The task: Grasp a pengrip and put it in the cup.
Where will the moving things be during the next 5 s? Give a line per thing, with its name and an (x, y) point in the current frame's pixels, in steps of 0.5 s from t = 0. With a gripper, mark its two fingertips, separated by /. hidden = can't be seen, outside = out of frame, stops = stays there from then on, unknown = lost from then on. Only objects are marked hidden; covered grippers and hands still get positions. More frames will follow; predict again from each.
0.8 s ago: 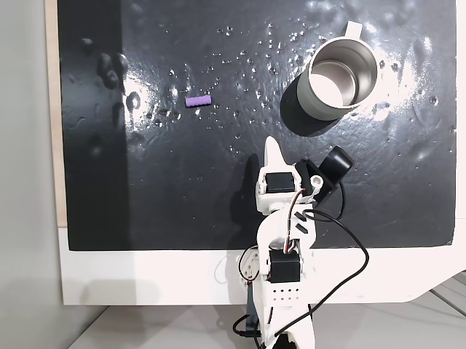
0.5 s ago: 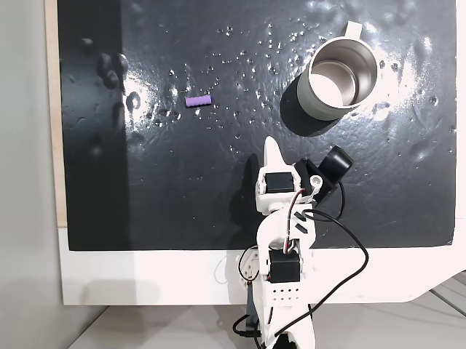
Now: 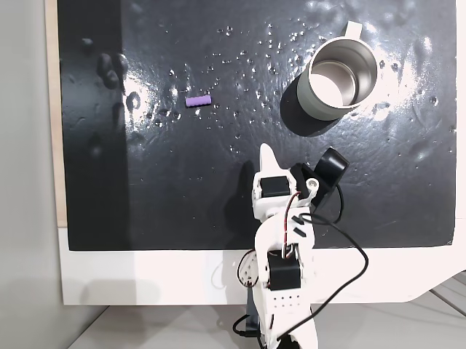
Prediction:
gripper: (270, 146)/(270, 146) (245, 143)/(245, 143) (206, 123)/(207, 106) (199, 105)/(201, 79) (201, 104)/(204, 83) (203, 105)/(206, 86) (204, 105)/(205, 93) (205, 108)/(205, 107) (185, 73)/(185, 72) (263, 67)/(263, 66) (357, 67)/(358, 66)

